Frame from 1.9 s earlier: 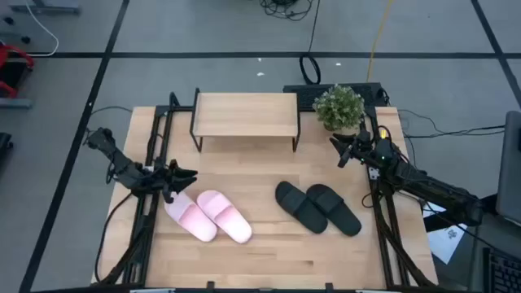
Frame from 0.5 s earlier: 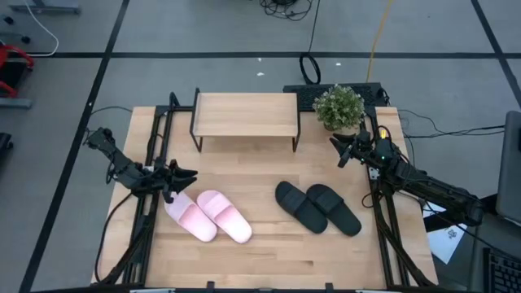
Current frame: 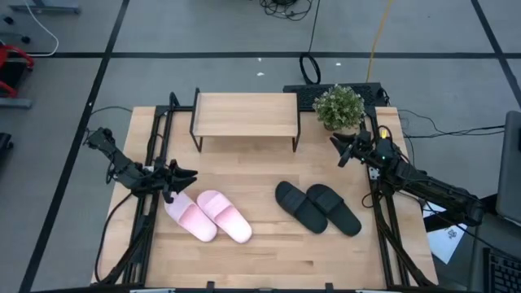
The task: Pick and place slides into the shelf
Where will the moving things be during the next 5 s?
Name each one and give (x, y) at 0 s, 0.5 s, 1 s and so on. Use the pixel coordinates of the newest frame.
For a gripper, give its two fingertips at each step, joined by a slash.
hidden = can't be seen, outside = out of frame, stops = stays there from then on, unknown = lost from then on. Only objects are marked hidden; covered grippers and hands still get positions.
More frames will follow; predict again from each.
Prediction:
robot's left gripper: (197, 173)/(196, 179) (193, 164)/(192, 169) (183, 160)/(178, 164) (167, 159)/(161, 167) (195, 185)/(191, 196) (180, 221)/(177, 230) (166, 221)/(168, 230) (167, 221)/(172, 228) (179, 219)/(185, 226) (186, 226)/(192, 232) (184, 217)/(191, 222)
robot's right gripper: (329, 140)/(332, 137) (339, 126)/(338, 125) (399, 140)/(393, 133) (371, 146)/(364, 138) (327, 196)/(319, 187) (274, 218)/(271, 208) (255, 215)/(253, 205) (254, 208)/(254, 197) (254, 204)/(254, 193) (254, 187)/(256, 178) (254, 187)/(256, 177)

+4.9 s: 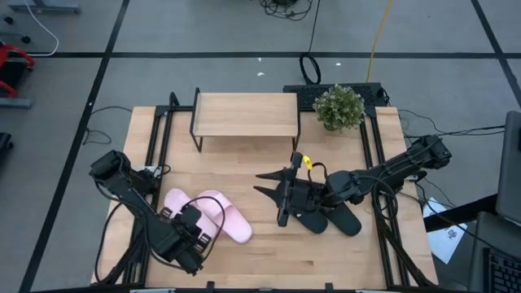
pink slide sandal: (190, 215) (190, 215) (190, 215) (189, 213) (190, 220) (195, 232) (224, 203) (234, 136) (212, 103) (210, 91) (215, 98)
robot's left gripper: (186, 221)/(193, 226) (181, 215)/(188, 220) (181, 212)/(188, 217) (179, 207)/(186, 212) (178, 209)/(178, 209) (185, 217)/(186, 217) (217, 196)/(217, 196) (225, 124)/(225, 124) (201, 82)/(201, 82) (205, 74)/(205, 74) (212, 85)/(212, 85)
robot's right gripper: (254, 187)/(256, 177) (254, 187)/(256, 177) (254, 187)/(256, 177) (254, 187)/(256, 177) (252, 184)/(254, 175) (252, 182)/(254, 172) (265, 143)/(271, 136) (289, 120)/(297, 114) (299, 104)/(308, 98) (297, 93)/(306, 88) (298, 93)/(307, 88)

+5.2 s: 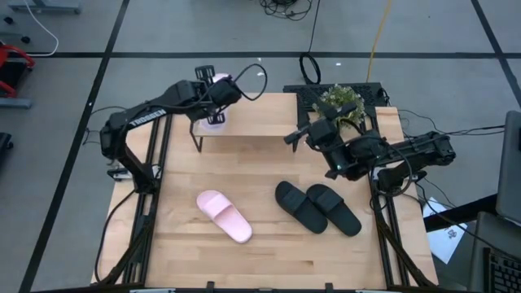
pink slide sandal: (216, 103) (215, 104) (214, 104) (213, 106) (213, 106) (212, 107) (211, 111) stops
robot's left gripper: (215, 88)/(215, 88) (210, 90)/(210, 90) (208, 88)/(208, 88) (208, 94)/(208, 94) (208, 94)/(208, 94) (207, 98)/(207, 98) (207, 98)/(207, 98) (206, 99)/(206, 99) (206, 100)/(206, 102) (205, 98)/(206, 104) (205, 98)/(208, 107)

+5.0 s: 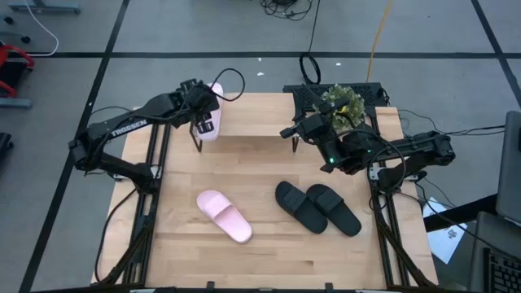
robot's left gripper: (205, 98)/(208, 107) (199, 117)/(203, 127) (207, 166)/(210, 177) (210, 198)/(214, 207) (220, 212)/(225, 221) (221, 212)/(226, 220) (218, 206)/(224, 214) (216, 210)/(222, 218) (214, 207)/(219, 214) (217, 211)/(220, 215) (215, 206)/(218, 210)
robot's right gripper: (294, 89)/(302, 84) (294, 89)/(302, 84) (286, 108)/(293, 102) (284, 130)/(291, 123) (285, 148)/(292, 140) (284, 151)/(291, 144) stops

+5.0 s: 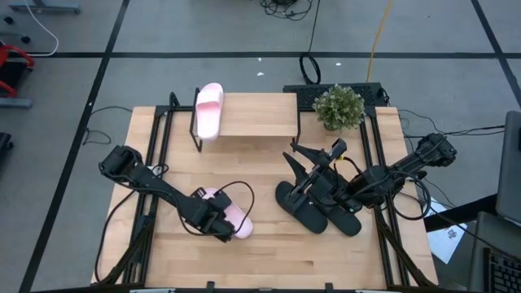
pink slide sandal: (225, 212) (223, 210) (225, 213) (236, 193) (237, 154) (234, 122) (239, 112) (237, 110) stops
robot's left gripper: (215, 206)/(218, 210) (215, 204)/(215, 205) (219, 201)/(219, 201) (231, 181)/(231, 181) (234, 142)/(234, 142) (230, 105)/(230, 105) (239, 93)/(239, 93) (232, 96)/(232, 96) (231, 92)/(231, 92) (229, 97)/(229, 97) (229, 98)/(229, 98)
robot's right gripper: (284, 152)/(290, 144) (284, 151)/(290, 144) (283, 146)/(290, 139) (287, 142)/(294, 134) (295, 127)/(304, 120) (298, 109)/(306, 103) (300, 101)/(308, 96) (303, 91)/(312, 86) (300, 89)/(309, 84) (298, 86)/(307, 81) (297, 87)/(305, 82)

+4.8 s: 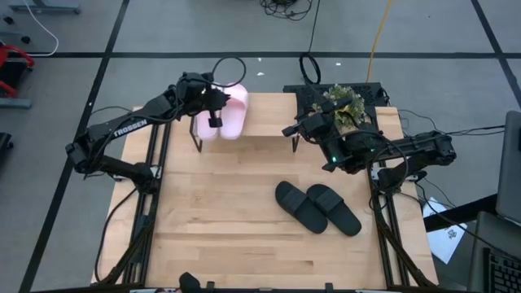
robot's left gripper: (229, 97)/(229, 97) (230, 99)/(230, 99) (228, 103)/(228, 103) (228, 101)/(228, 102) (227, 100)/(227, 100) (227, 100)/(227, 101) (225, 98)/(226, 103) (224, 95)/(226, 103) (221, 94)/(224, 103) (211, 89)/(216, 99) (195, 98)/(202, 108)
robot's right gripper: (297, 87)/(305, 82) (296, 87)/(304, 82) (296, 88)/(304, 83) (296, 88)/(304, 83) (295, 89)/(303, 83) (293, 90)/(301, 84) (293, 90)/(301, 84) (293, 90)/(301, 84) (293, 90)/(301, 84) (293, 92)/(301, 87) (296, 138)/(303, 132)

